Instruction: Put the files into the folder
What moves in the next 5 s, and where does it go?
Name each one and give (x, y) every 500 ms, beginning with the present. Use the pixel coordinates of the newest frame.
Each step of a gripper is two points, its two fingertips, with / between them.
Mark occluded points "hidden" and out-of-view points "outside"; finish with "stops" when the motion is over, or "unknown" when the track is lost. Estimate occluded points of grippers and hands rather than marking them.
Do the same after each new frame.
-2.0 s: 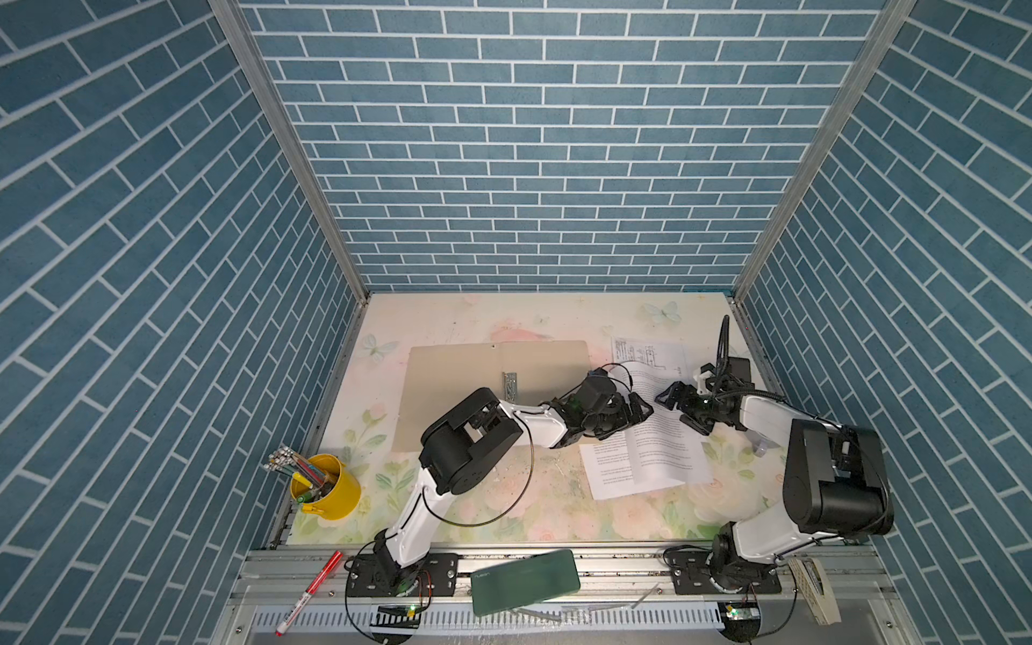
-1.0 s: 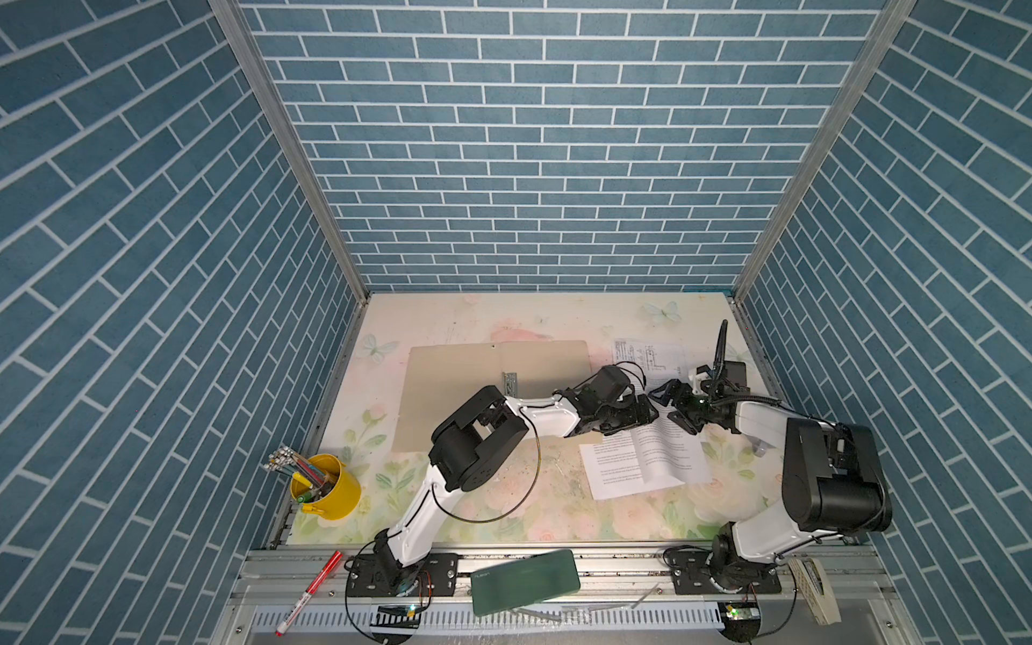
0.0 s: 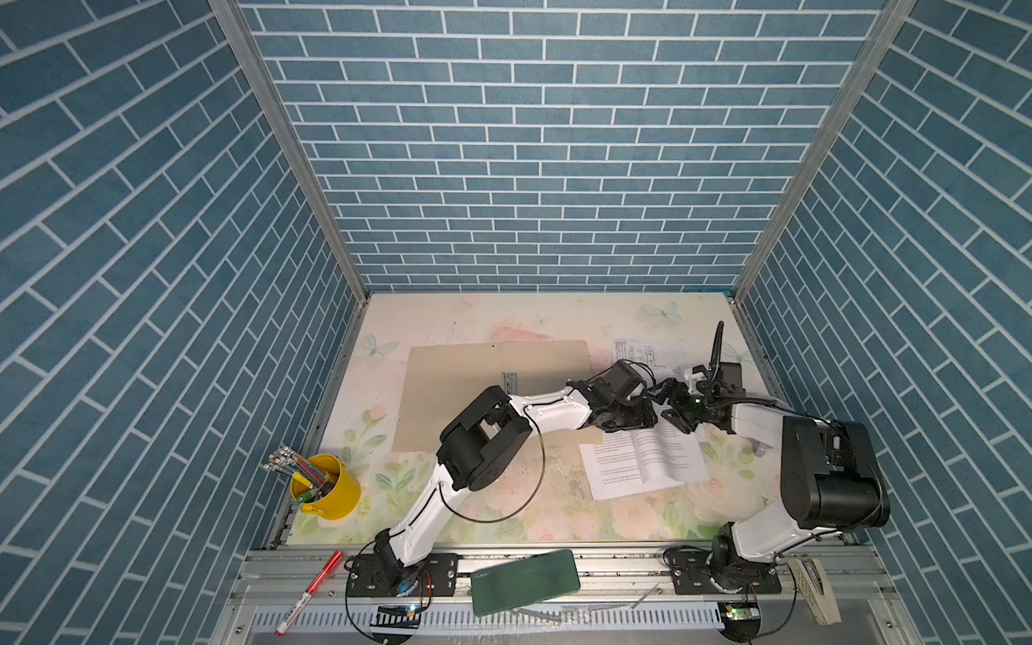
white printed text sheet: (661, 422) (658, 421) (652, 420) (648, 418) (643, 414) (640, 406) (639, 398) (640, 390) (642, 383) stops
robot's left gripper: (628, 423)/(655, 420) (627, 423)/(651, 421) (625, 424)/(642, 422) (621, 425)/(633, 422) (619, 422)/(630, 419) (626, 410)/(636, 406) (628, 403)/(638, 399) (634, 391)/(643, 387) (637, 385)/(646, 381) (638, 382)/(646, 378) (622, 381)/(630, 377)
robot's right gripper: (644, 393)/(660, 413) (640, 392)/(655, 413) (637, 392)/(652, 412) (650, 384)/(669, 405) (667, 389)/(687, 410) (661, 398)/(678, 419) (659, 391)/(672, 411) (660, 379)/(667, 395) (663, 367)/(663, 381) (660, 361)/(658, 371) (662, 361)/(661, 365)

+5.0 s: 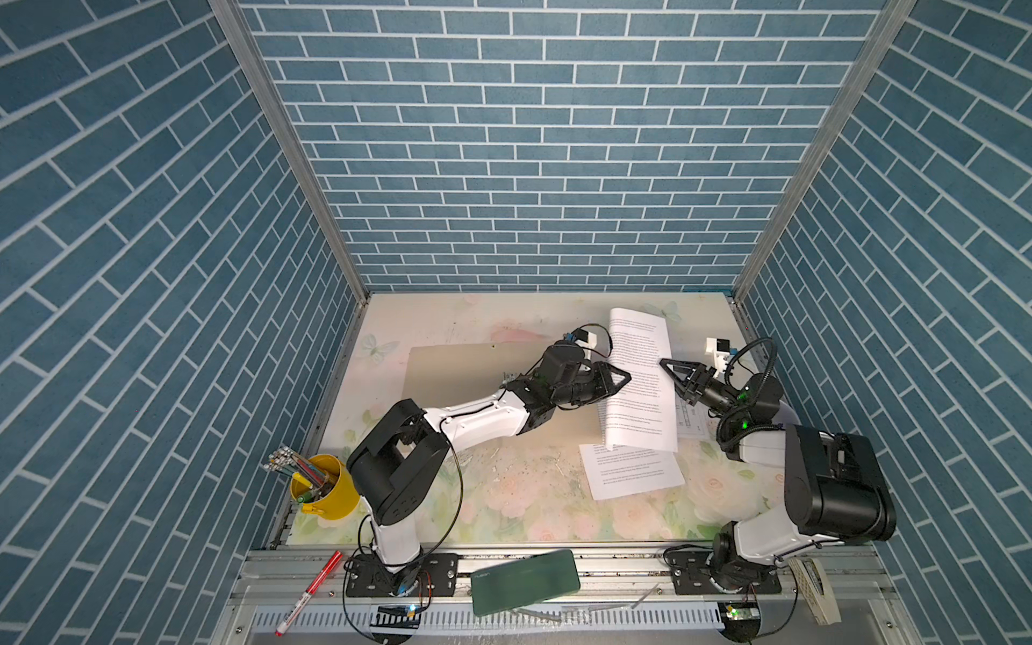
white printed text sheet: (642, 379) (639, 384) (630, 384) (619, 368) (607, 352) (595, 335) (569, 328) (529, 319) (501, 329) (504, 355) (500, 349)
robot's left gripper: (622, 381)/(630, 377) (615, 386)/(623, 381) (599, 390)/(611, 384) (522, 374)/(556, 364) (495, 400)/(529, 393) (512, 391)/(542, 381) (515, 388)/(544, 373) (441, 399)/(470, 378) (407, 412)/(436, 386) (409, 428)/(438, 402) (415, 419)/(441, 394)
robot's right gripper: (662, 361)/(661, 365) (656, 365)/(655, 368) (640, 367)/(640, 367) (630, 344)/(630, 344) (605, 331)/(605, 331) (590, 316)/(590, 316) (580, 315)/(580, 315) (508, 303)/(508, 303) (510, 305)/(510, 305) (521, 337)/(521, 338) (511, 332)/(511, 332)

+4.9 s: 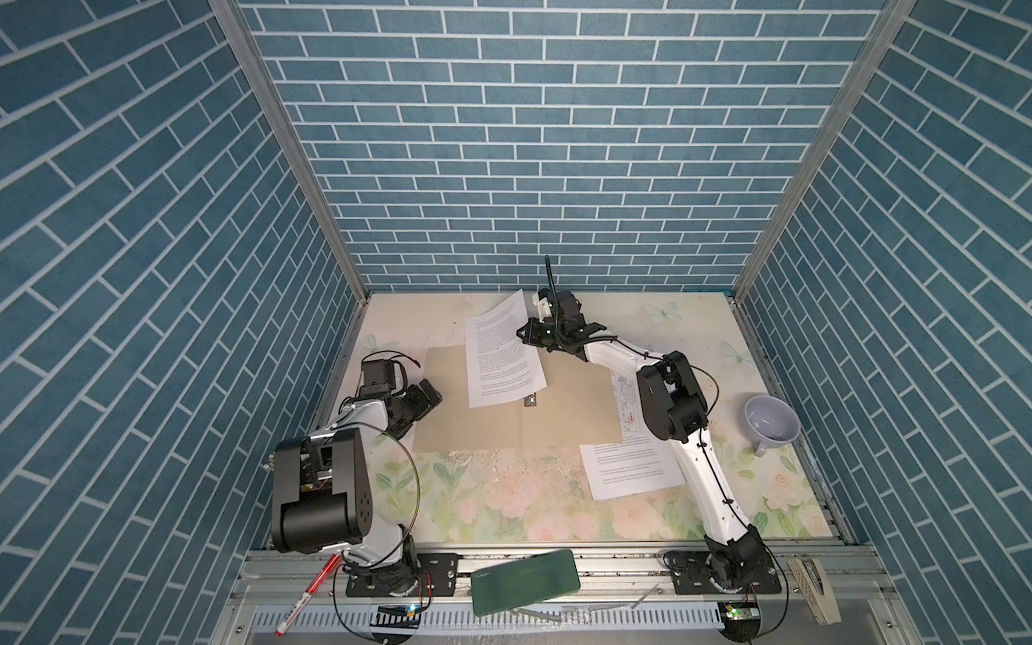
white printed text sheet: (503, 352) (493, 344) (483, 336) (476, 341) (474, 348) (474, 358) (477, 364) (478, 369) (478, 370) (481, 376) (484, 380)
robot's left gripper: (413, 422)/(440, 397) (419, 415)/(444, 390) (424, 410)/(447, 386) stops
robot's right gripper: (515, 333)/(515, 333) (502, 326)/(502, 326) (494, 320)/(494, 320) (485, 328)/(485, 328) (480, 338)/(480, 338) (484, 342)/(484, 342) (485, 345)/(485, 345) (487, 354)/(487, 354) (487, 353)/(487, 353) (492, 357)/(492, 357) (497, 361)/(498, 361)

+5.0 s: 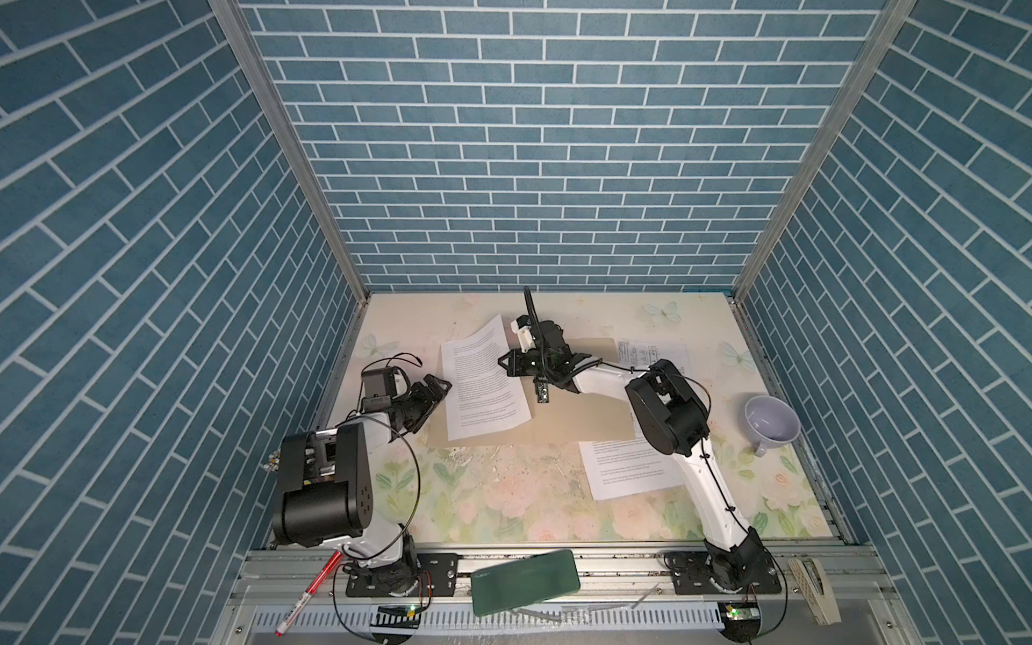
robot's right gripper: (498, 361)/(498, 361) (503, 366)/(505, 366) (506, 368)/(506, 368) (510, 369)/(510, 369) (509, 370)/(509, 370) (513, 378)/(513, 378) (509, 381)/(509, 381) (511, 383)/(511, 383) (510, 383)/(510, 383) (510, 384)/(513, 385) (512, 385)/(518, 388)

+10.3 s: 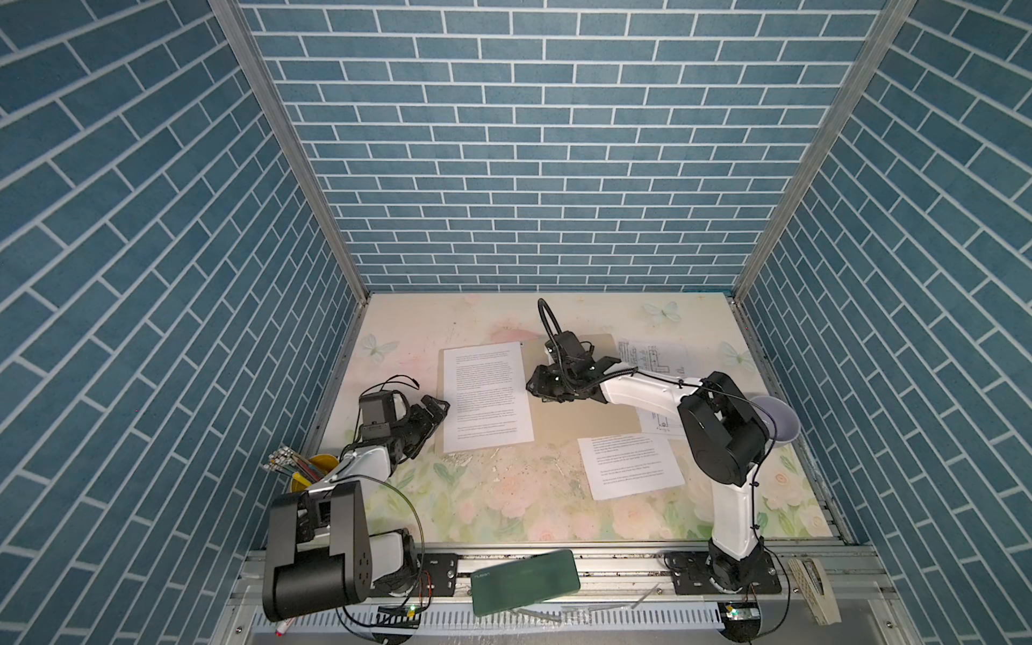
robot's left gripper: (429, 433)/(449, 405) (438, 431)/(460, 409) (474, 401)/(489, 391) (512, 374)/(521, 369) (530, 372)/(535, 369) (536, 372)/(540, 370) stops
robot's right gripper: (528, 386)/(539, 388) (548, 387)/(555, 389) (548, 393)/(554, 395) (548, 389)/(553, 391) (548, 391)/(553, 393) stops

